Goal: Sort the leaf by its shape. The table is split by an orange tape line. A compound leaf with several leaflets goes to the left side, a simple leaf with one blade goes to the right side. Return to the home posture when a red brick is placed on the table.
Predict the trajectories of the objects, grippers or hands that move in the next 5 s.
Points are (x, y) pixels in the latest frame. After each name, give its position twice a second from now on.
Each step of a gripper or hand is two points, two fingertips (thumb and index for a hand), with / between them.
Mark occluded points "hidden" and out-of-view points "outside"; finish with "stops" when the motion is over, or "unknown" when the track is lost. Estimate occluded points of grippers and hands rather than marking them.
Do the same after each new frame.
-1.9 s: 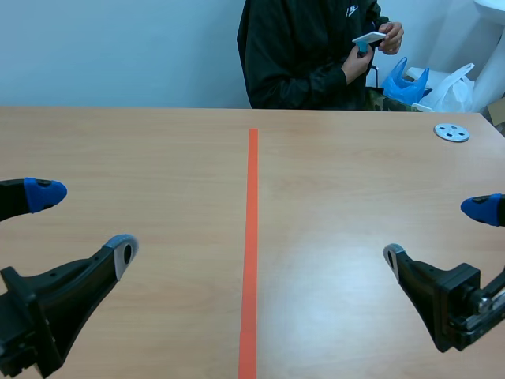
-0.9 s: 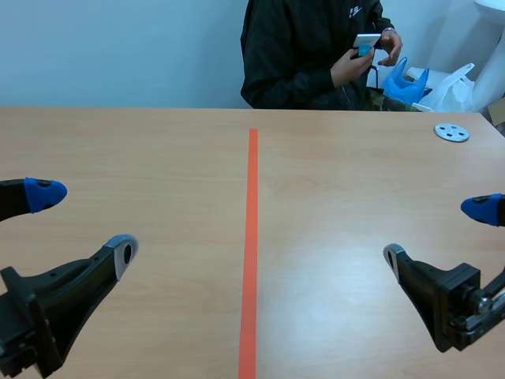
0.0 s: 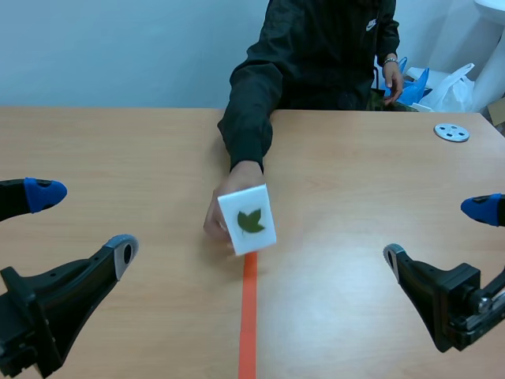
white card with three-lobed leaf: (247, 220) (247, 258) (247, 273) (247, 273) (247, 273) (247, 273) (247, 273) (247, 273) (247, 273) (250, 278) (235, 267)
hand on the left: (251, 221)/(232, 243) (266, 253)/(224, 256) (330, 150)/(310, 152) (370, 93)/(372, 98) (371, 106)/(374, 110) stops
hand on the right: (388, 86)/(386, 103) (387, 91)/(385, 107) (380, 90)/(381, 107) (373, 73)/(374, 89) (371, 64)/(371, 77) (372, 67)/(373, 77) (372, 70)/(374, 77) (374, 66)/(375, 73) (381, 63)/(383, 72) (424, 15)/(434, 26) (433, 1)/(454, 3)
robot's left gripper: (57, 192)/(122, 235) (57, 192)/(122, 235) (67, 206)/(128, 253) (89, 217)/(143, 265) (127, 257)/(171, 302) (158, 270)/(200, 318) (189, 260)/(227, 315) (212, 257)/(246, 312) (240, 257)/(264, 291) (250, 264)/(258, 276) (250, 262)/(250, 263)

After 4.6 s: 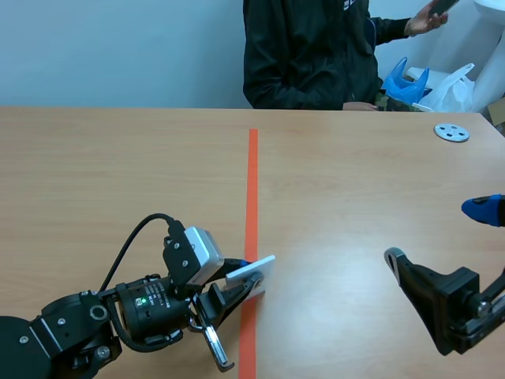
white card with three-lobed leaf: (250, 280) (221, 257) (149, 203) (89, 162) (79, 172) (77, 187) (82, 202) (72, 203) stops
black smartphone: (445, 4) (441, 3) (443, 6) (444, 9) (442, 16) (437, 28) (423, 25) (404, 36) (398, 41) hidden hidden
hand on the left: (372, 105)/(378, 109) (372, 105)/(378, 109) (372, 105)/(378, 109) (372, 105)/(378, 109) (372, 105)/(378, 109) (372, 105)/(378, 109) (417, 77)/(413, 86) outside outside outside outside
hand on the right: (435, 2)/(447, 15) (434, 1)/(454, 3) (435, 1)/(456, 5) (436, 3)/(456, 9) (438, 11)/(452, 16) (441, 19)/(448, 26) (422, 8)/(436, 25) (402, 20)/(416, 36) outside outside outside
robot's left gripper: (253, 269)/(254, 271) (246, 257)/(246, 257) (136, 159)/(137, 159) (87, 147)/(87, 147) (71, 159)/(71, 159) (75, 173)/(75, 173) (80, 188)/(80, 188) (52, 183)/(70, 184) (37, 142)/(79, 149) (81, 147)/(125, 174) (121, 225)/(175, 274)

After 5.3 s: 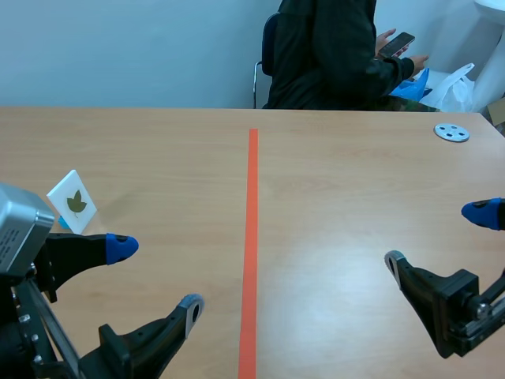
white card with five-pointed leaf: hidden (398, 67) (325, 128) (253, 189) (248, 229) (243, 261) stops
black smartphone: (396, 46) (417, 52) (405, 71) (393, 90) (394, 93) (396, 89) (405, 60) (414, 31) (419, 20) (420, 22) (422, 24)
hand on the left: (428, 57)/(423, 68) (400, 58)/(397, 67) (337, 114)/(325, 121) (274, 169)/(252, 174) (278, 200)/(251, 210) (288, 215)/(259, 228) (322, 167)/(307, 177) (356, 119)/(355, 127) (369, 100)/(374, 107) stops
hand on the right: (395, 30)/(408, 47) (428, 36)/(425, 58) (419, 60)/(406, 79) (410, 84)/(388, 100) (411, 86)/(390, 102) (414, 81)/(394, 97) (422, 49)/(410, 66) (431, 17)/(425, 35) (435, 4)/(433, 24) (437, 5)/(436, 26) (439, 6)/(439, 28)
robot's left gripper: (131, 247)/(189, 292) (129, 238)/(189, 279) (129, 238)/(189, 279) (129, 238)/(189, 279) (129, 238)/(189, 279) (129, 238)/(189, 279) (131, 240)/(191, 291) (128, 243)/(178, 290) (176, 250)/(219, 295) (206, 234)/(246, 277) (220, 230)/(259, 273)

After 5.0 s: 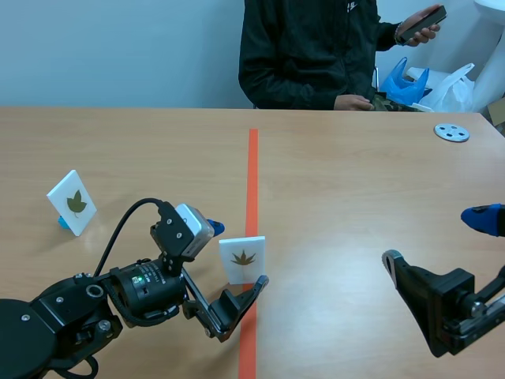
white card with five-pointed leaf: (243, 261) (243, 261) (244, 261) (184, 233) (95, 216) (51, 217) (32, 225) (32, 235) (35, 238) (40, 239) (40, 239)
hand on the left: (368, 100)/(373, 107) (368, 99)/(373, 106) (368, 98)/(373, 105) (367, 98)/(372, 105) (367, 99)/(372, 106) (367, 99)/(373, 106) (366, 102)/(372, 108) (365, 107)/(371, 110) (365, 108)/(371, 111) (365, 108)/(371, 111) (370, 81)/(379, 83)
hand on the right: (439, 6)/(439, 28) (409, 30)/(411, 44) (379, 55)/(383, 61) (369, 65)/(372, 71) outside outside outside (418, 77)/(423, 80) (403, 104)/(410, 108) (417, 110)/(424, 113) (409, 71)/(410, 79)
robot's left gripper: (220, 230)/(259, 273) (235, 246)/(242, 254) (240, 255)/(240, 256) (205, 212)/(205, 212) (90, 214)/(91, 215) (33, 208)/(33, 208) (26, 219)/(27, 219) (21, 230)/(21, 229) (22, 230)/(25, 230) (8, 233)/(39, 226) outside/(34, 174)

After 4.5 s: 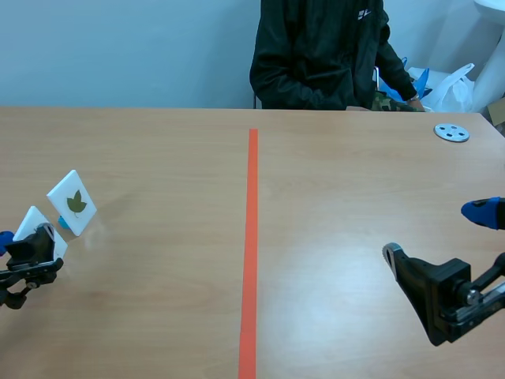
white card with fern leaf: hidden hidden (385, 44) (360, 54) (311, 112) (254, 215) (247, 257) stops
hand on the left: (365, 108)/(371, 111) (370, 81)/(379, 83) (375, 53)/(387, 54) (349, 64)/(359, 69) (303, 120)/(303, 130) (260, 213)/(235, 226) (266, 244)/(225, 250) (337, 159)/(319, 166) (381, 105)/(381, 110) (378, 107)/(381, 111) (377, 107)/(381, 111)
hand on the right: (417, 110)/(424, 113) (409, 71)/(410, 79) (401, 32)/(397, 44) (394, 75)/(395, 85) (389, 105)/(394, 111) (386, 111)/(393, 115) (385, 111)/(392, 115) (386, 109)/(390, 114) (388, 109)/(392, 113) stops
robot's left gripper: (8, 233)/(39, 226) outside/(34, 174) (61, 186)/(119, 210) (87, 223)/(145, 258) (115, 233)/(173, 269) (116, 234)/(173, 271) (116, 234)/(173, 271) (116, 236)/(173, 276) (116, 226)/(174, 275) stops
robot's right gripper: (391, 253)/(462, 215) (391, 254)/(463, 216) (392, 252)/(462, 214) (388, 243)/(458, 207) (388, 234)/(458, 198) (389, 240)/(458, 204) (389, 242)/(458, 206) (390, 247)/(458, 211) (363, 255)/(419, 213) (312, 267)/(356, 222) (269, 288)/(306, 234)

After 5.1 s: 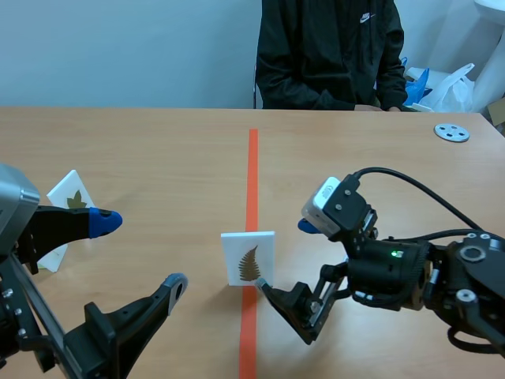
white card with fern leaf: (249, 258) (249, 258) (247, 259) (247, 260) (247, 263) (293, 216) (397, 173) (442, 168) (441, 177) (434, 187) (434, 194)
robot's right gripper: (261, 285)/(298, 232) (230, 290)/(267, 235) (230, 282)/(251, 250) (240, 271)/(250, 257) (245, 266)/(247, 262) (278, 216)/(281, 213) (392, 174)/(395, 173) (438, 164)/(442, 164) (447, 166)/(451, 166) (432, 184)/(435, 184) (431, 193)/(437, 194)

